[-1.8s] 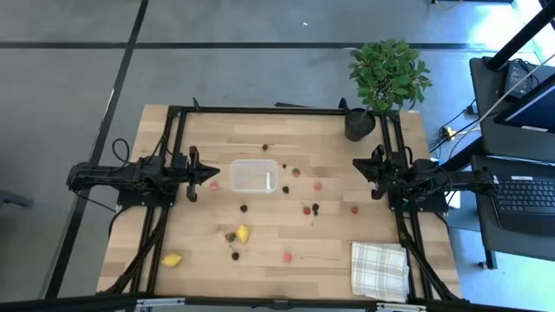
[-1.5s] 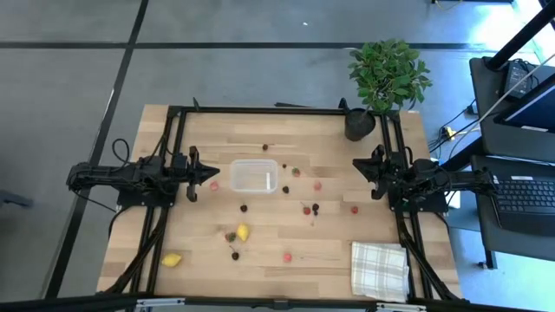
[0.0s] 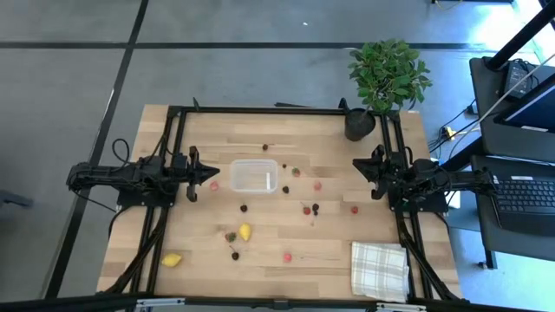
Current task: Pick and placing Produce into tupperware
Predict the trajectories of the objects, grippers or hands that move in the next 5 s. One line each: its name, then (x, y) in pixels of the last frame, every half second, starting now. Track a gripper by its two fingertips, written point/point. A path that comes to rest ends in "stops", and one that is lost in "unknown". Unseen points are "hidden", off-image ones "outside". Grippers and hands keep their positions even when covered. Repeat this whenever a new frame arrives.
robot's left gripper: (220, 171)/(220, 171) (220, 171)/(220, 171) (220, 170)/(220, 170) (220, 172)/(220, 175) (221, 168)/(220, 179) (220, 167)/(219, 177) (219, 165)/(219, 176) (217, 172)/(219, 181) (216, 177)/(219, 186) (213, 181)/(216, 190) (214, 183)/(217, 192)

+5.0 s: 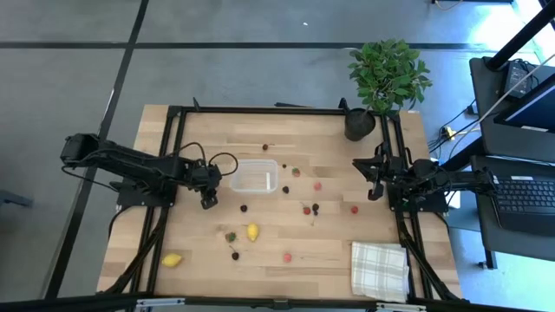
robot's left gripper: (214, 183)/(217, 192) (213, 183)/(216, 192) (214, 182)/(218, 191) (215, 184)/(217, 189) (215, 184)/(217, 188) (219, 178)/(220, 183) (240, 164)/(241, 169) (254, 167)/(254, 172) (253, 174)/(253, 178) stops

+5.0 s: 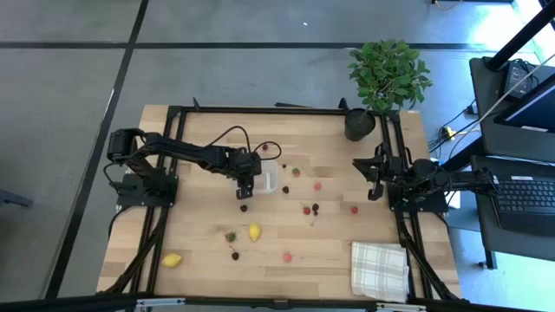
robot's left gripper: (252, 175)/(253, 179) (252, 174)/(253, 180) (252, 172)/(253, 181) (250, 171)/(250, 180) (246, 186)/(245, 197) (244, 199)/(243, 210) (241, 215)/(239, 226) (240, 232)/(239, 242) stops

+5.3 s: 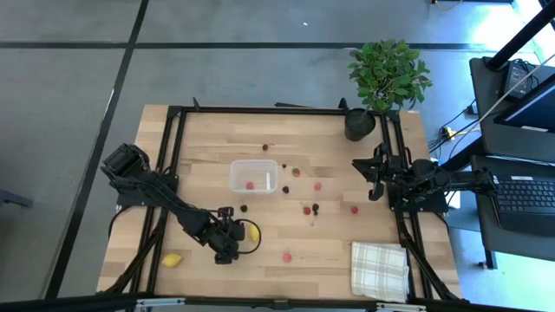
robot's left gripper: (238, 233)/(238, 242) (238, 234)/(238, 241) (238, 237)/(238, 238) (238, 237)/(238, 237) (242, 231)/(242, 231) (250, 212)/(250, 212) (249, 184)/(249, 184) (250, 171)/(250, 171) (252, 171)/(252, 171) (259, 174)/(259, 175) (261, 177)/(261, 178)

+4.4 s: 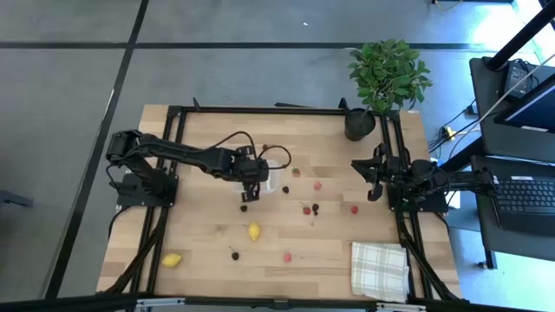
robot's left gripper: (258, 174)/(258, 174) (259, 177)/(259, 178) (261, 178)/(261, 178) (261, 178)/(261, 178) (261, 178)/(262, 178) (262, 177)/(262, 178) (262, 177)/(262, 178) (262, 176)/(262, 179) (260, 182)/(260, 187) (259, 197)/(258, 201) (253, 209)/(252, 213)

